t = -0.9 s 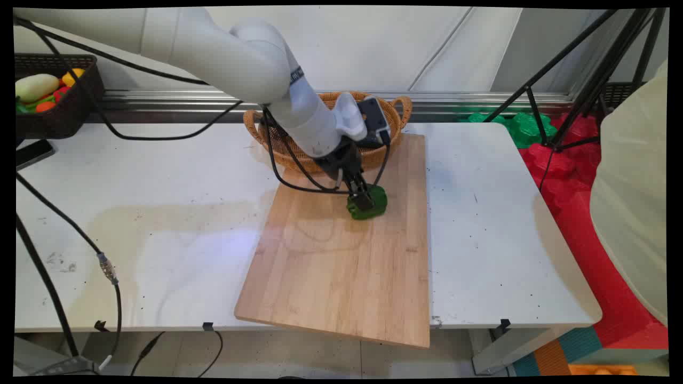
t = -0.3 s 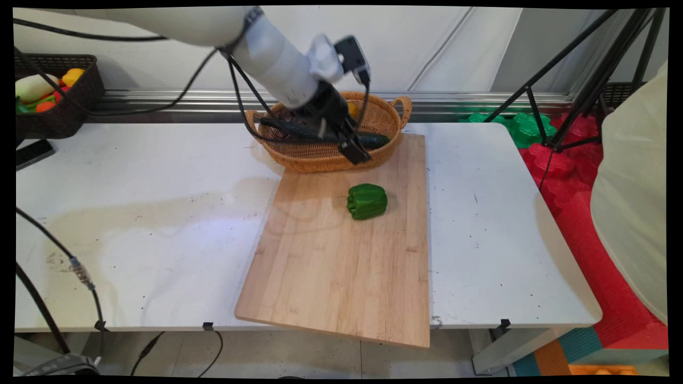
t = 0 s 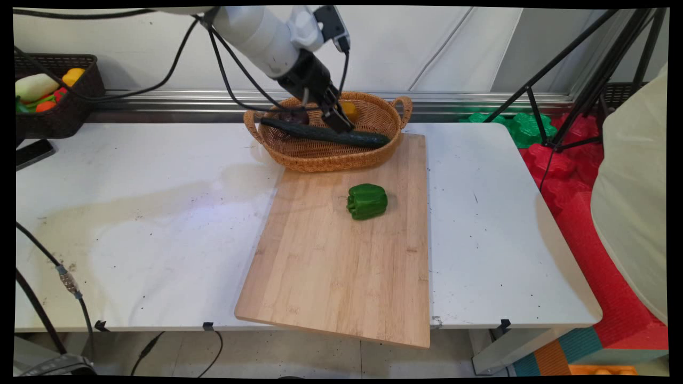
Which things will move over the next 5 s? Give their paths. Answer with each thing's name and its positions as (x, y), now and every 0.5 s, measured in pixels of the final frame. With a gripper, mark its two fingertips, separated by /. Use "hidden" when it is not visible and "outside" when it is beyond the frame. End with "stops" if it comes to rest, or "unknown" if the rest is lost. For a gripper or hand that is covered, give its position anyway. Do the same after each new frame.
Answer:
dark green cucumber: (327, 133) (327, 133) (327, 133) (327, 133) (327, 129) (328, 120) (330, 110) (329, 157) (328, 207) (326, 247) (327, 267)
black robot gripper: (346, 132)/(338, 102) (336, 126)/(330, 99) (332, 140)/(328, 114) (332, 144)/(330, 123) (332, 143)/(331, 124) (333, 131)/(333, 115) (334, 119)/(334, 106) (326, 167)/(331, 152) (317, 219)/(328, 200) (315, 262)/(328, 239) (317, 281)/(331, 258)

